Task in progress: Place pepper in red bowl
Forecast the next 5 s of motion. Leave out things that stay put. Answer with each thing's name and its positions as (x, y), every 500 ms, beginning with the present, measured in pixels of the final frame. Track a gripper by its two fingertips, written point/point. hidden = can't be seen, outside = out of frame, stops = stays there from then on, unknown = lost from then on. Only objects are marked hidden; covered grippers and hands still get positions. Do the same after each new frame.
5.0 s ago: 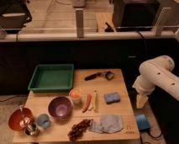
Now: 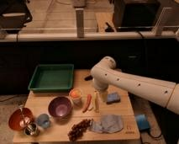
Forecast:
robot's right gripper: (103, 99)/(91, 84) (99, 98)/(90, 86) (97, 100)/(87, 85) (95, 102)/(86, 86) (95, 103)/(86, 88) (94, 104)/(85, 90) (93, 104)/(84, 90) (92, 104)/(83, 89) (90, 104)/(83, 92) (90, 105)/(83, 93) (90, 105)/(83, 94)

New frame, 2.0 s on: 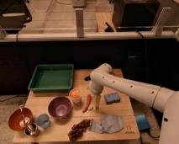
red chili pepper: (88, 103) (88, 103) (88, 103) (88, 103) (87, 103) (87, 103) (86, 104) (85, 105) (84, 105) (82, 106) (81, 107)
robot's right gripper: (95, 103)/(86, 88) (94, 104)/(85, 90) (93, 104)/(84, 90) (92, 104)/(83, 89) (90, 104)/(83, 92) (90, 105)/(83, 93) (90, 105)/(83, 94) (88, 102)/(86, 98) (88, 101)/(86, 99) (87, 100)/(86, 98) (88, 105)/(81, 96)

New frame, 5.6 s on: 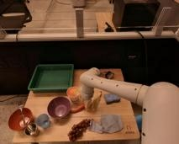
red chili pepper: (79, 108) (81, 111) (80, 110) (79, 108) (75, 104) (68, 100) (62, 101) (56, 102) (50, 103) (45, 103) (45, 103)
robot's right gripper: (88, 109)/(77, 96) (84, 106)/(78, 100) (82, 104)/(81, 103) (81, 101)/(81, 100) (80, 98)/(79, 97) (70, 93)/(69, 92) (59, 91)/(58, 90) (47, 92)/(46, 92) (43, 94)/(42, 93) (45, 96)/(43, 95) (45, 96)/(44, 96)

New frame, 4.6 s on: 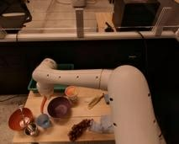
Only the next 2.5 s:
red chili pepper: (44, 104) (45, 103) (31, 98) (27, 102) (22, 106) (19, 108)
robot's right gripper: (44, 96)/(43, 96) (44, 95)/(43, 95) (30, 91)/(29, 90) (21, 92)/(20, 91) (19, 98)/(13, 97) (28, 101)/(9, 98)

